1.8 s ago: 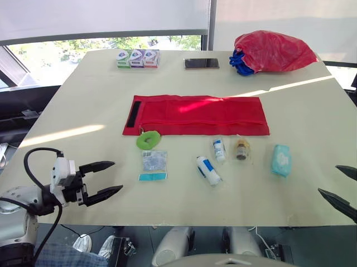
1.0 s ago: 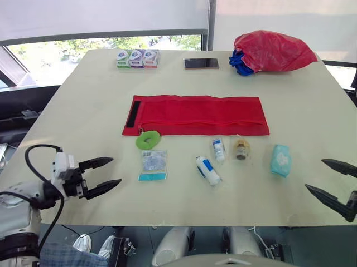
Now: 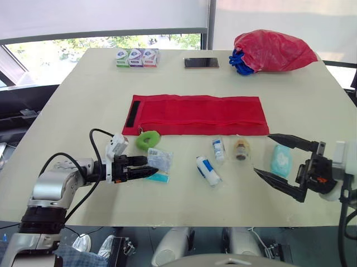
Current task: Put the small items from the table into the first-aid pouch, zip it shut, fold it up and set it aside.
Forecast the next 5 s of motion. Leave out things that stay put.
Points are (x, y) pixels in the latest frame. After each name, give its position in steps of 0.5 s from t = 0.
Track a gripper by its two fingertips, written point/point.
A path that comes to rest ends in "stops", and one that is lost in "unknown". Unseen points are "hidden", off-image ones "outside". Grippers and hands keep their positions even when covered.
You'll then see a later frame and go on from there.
clear packet with teal strip: (158, 165) (162, 156) (200, 121) (209, 123) (211, 124) (217, 129) (225, 132) (228, 134) stops
left gripper: (148, 160)/(159, 170) (152, 155)/(157, 157) (185, 120)/(192, 123) (194, 122)/(201, 125) (197, 124)/(203, 126) (178, 118)/(188, 124) (160, 115)/(171, 125) (151, 118)/(160, 128) (144, 121)/(152, 130) (147, 123)/(152, 130) (149, 125)/(153, 130)
right gripper: (267, 135)/(253, 168) (267, 131)/(252, 164) (235, 125)/(219, 142) (230, 125)/(210, 134) (225, 126)/(208, 130) (224, 131)/(215, 132) (227, 135)/(222, 136) (231, 136)/(226, 137) stops

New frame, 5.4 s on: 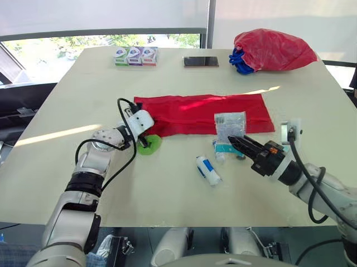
red first-aid pouch: (200, 116) (211, 117) (223, 117) (230, 118) (230, 118) (229, 117) (224, 115) (221, 114) (222, 114) (222, 115) (218, 113)
clear packet with teal strip: (230, 134) (216, 137) (203, 139) (195, 138) (194, 132) (194, 126) (190, 125) (187, 126) (186, 126) (186, 127) (183, 126)
large white and blue bandage roll: (208, 171) (207, 171) (205, 170) stops
small white and blue bandage roll: (219, 150) hidden hidden hidden hidden (208, 145) (209, 145) (209, 145) hidden hidden hidden
left gripper: (151, 127)/(153, 130) (165, 127)/(168, 130) (180, 128)/(183, 130) (189, 128)/(192, 130) (190, 129)/(193, 131) (191, 130)/(194, 132) (187, 128)/(190, 130) (185, 128)/(188, 130) (186, 128)/(189, 131) stops
right gripper: (233, 136)/(228, 137) (219, 137)/(214, 139) (205, 139)/(201, 141) (197, 138)/(193, 140) (199, 131)/(194, 134) (200, 125)/(196, 128) (200, 125)/(196, 127) (199, 126)/(195, 128) (196, 127)/(192, 130) (193, 129)/(190, 132) (191, 129)/(188, 132)

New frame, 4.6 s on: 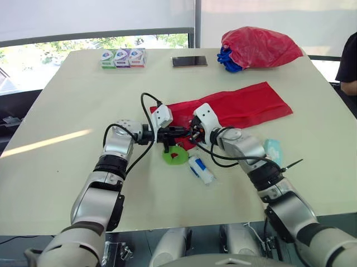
red first-aid pouch: (219, 114) (218, 113) (217, 112) (217, 113) (217, 113) (210, 117) (202, 120) (205, 120) (204, 120) (202, 120) (195, 126)
clear packet with teal strip: (184, 126) (183, 127) (183, 127) (183, 127) (183, 128) (168, 127) (154, 122) (157, 118) hidden hidden hidden
large white and blue bandage roll: (201, 170) (203, 171) (204, 171) (205, 172) (206, 173) (206, 173) (207, 173) (210, 173) stops
small white and blue bandage roll: hidden hidden (205, 148) (206, 148) (207, 147) (209, 146) (210, 145) (214, 145) (213, 145) (213, 145) (212, 149)
left gripper: (187, 129)/(190, 132) (187, 131)/(190, 134) (186, 132)/(190, 135) (187, 132)/(190, 135) (188, 133)/(192, 136) (171, 132)/(175, 135) (153, 124)/(158, 134) (161, 105)/(167, 126) (188, 114)/(196, 132) (193, 122)/(197, 128) (187, 130)/(191, 133)
right gripper: (190, 126)/(187, 130) (192, 130)/(188, 133) (193, 132)/(189, 135) (192, 129)/(189, 132) (195, 129)/(192, 132) (225, 128)/(221, 130) (267, 126)/(253, 141) (285, 123)/(265, 145) (289, 120)/(268, 142) (290, 122)/(268, 143) (285, 128)/(263, 148)

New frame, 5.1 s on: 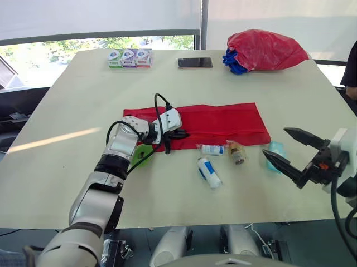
red first-aid pouch: (193, 127) (193, 127) (192, 127) (193, 127) (193, 127) (195, 126) (196, 126) (200, 127) (205, 129) (207, 130) (209, 131)
large white and blue bandage roll: (210, 173) (210, 173) (210, 173) (210, 173) (210, 173) (210, 172) (209, 166) (208, 151) (208, 135) (203, 128) (201, 125)
left gripper: (186, 131)/(190, 135) (185, 131)/(189, 135) (185, 131)/(189, 135) (186, 130)/(190, 134) (186, 129)/(190, 133) (189, 128)/(193, 132) (191, 128)/(195, 131) (195, 129)/(200, 132) (200, 129)/(205, 132) (201, 131)/(205, 135) (201, 132)/(205, 136)
right gripper: (283, 129)/(262, 150) (293, 131)/(278, 158) (318, 132)/(310, 166) (278, 142)/(267, 172) (241, 156)/(227, 181) (225, 170)/(212, 185) (219, 174)/(214, 178) (215, 157)/(211, 161) (211, 141)/(208, 144) (210, 137)/(206, 139) (210, 132)/(203, 140)

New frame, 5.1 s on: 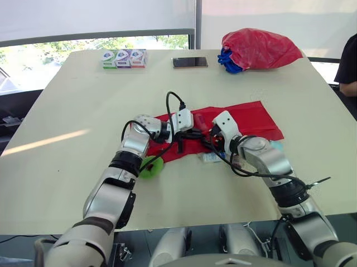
small white and blue bandage roll: (213, 157) (213, 156) (218, 156) (218, 156) (218, 156) (218, 153) (216, 148) (215, 143) (219, 137) (215, 128) (210, 123)
right gripper: (211, 131)/(201, 141) (211, 132)/(202, 142) (267, 137)/(263, 140) (313, 135)/(305, 160) (293, 134)/(284, 167) (258, 136)/(251, 161) (244, 139)/(238, 154) (229, 142)/(225, 148) (228, 138)/(225, 141) (221, 130)/(218, 133) (213, 129)/(209, 131)

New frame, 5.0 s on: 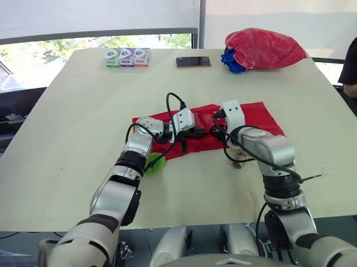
small brown bottle in plastic wrap: (239, 157) (238, 157) (238, 157) (239, 157) (243, 157) (245, 158) (246, 158) (246, 158) (247, 158) (247, 154) (248, 147)
right gripper: (213, 129)/(209, 131) (225, 134)/(221, 137) (218, 132)/(214, 135) (241, 129)/(233, 137) (311, 135)/(294, 154) (347, 145)/(331, 172) (342, 158)/(326, 187) (305, 160)/(285, 179) (261, 156)/(241, 164) (252, 155)/(239, 160) (252, 151)/(243, 155)

